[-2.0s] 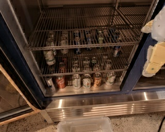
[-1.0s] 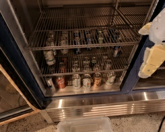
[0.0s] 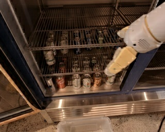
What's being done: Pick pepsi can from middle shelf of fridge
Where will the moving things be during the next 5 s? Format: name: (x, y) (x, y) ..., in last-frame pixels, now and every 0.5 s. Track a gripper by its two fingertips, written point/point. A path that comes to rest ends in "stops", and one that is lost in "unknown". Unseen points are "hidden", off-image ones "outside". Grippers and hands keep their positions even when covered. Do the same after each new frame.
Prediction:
gripper with yellow fingers: (106, 73)/(118, 34) (91, 69)/(106, 33) (86, 68)/(100, 33) (68, 79)/(89, 45) (53, 81)/(78, 52) (50, 79)/(77, 53) (48, 79)/(77, 54) (50, 85)/(79, 65) (46, 86)/(75, 69) (43, 86)/(73, 70) (44, 85)/(74, 69)

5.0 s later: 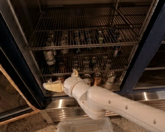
gripper with yellow fingers: (44, 85)/(74, 69) (41, 83)/(73, 69) (44, 79)/(76, 67) (48, 75)/(81, 66) (49, 73)/(81, 65) (53, 68)/(84, 62) (57, 64)/(87, 59) (59, 63)/(88, 58) (59, 60)/(88, 55) (60, 56)/(89, 51) (61, 53)/(88, 47)

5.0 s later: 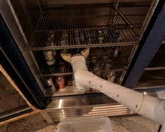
blue pepsi can: (78, 46) (78, 46) (78, 46) (78, 46) (77, 46) (77, 46) (77, 45) (78, 48) (80, 50) (81, 52) (82, 54)
gripper with yellow fingers: (61, 53)/(88, 47) (62, 51)/(86, 47) (64, 50)/(84, 46) (65, 50)/(84, 46) (67, 48)/(84, 45) (70, 46)/(83, 43) (72, 44)/(82, 42) (73, 45)/(84, 44) (74, 47)/(86, 46) (75, 48)/(87, 47) (77, 50)/(89, 49)

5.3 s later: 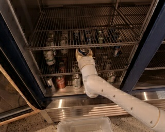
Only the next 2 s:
blue pepsi can: (83, 56) (82, 61) (82, 62) (83, 63) (84, 63)
gripper with yellow fingers: (77, 50)/(89, 49) (76, 55)/(88, 55) (76, 57)/(89, 56) (77, 57)/(90, 56) (78, 57)/(92, 55)

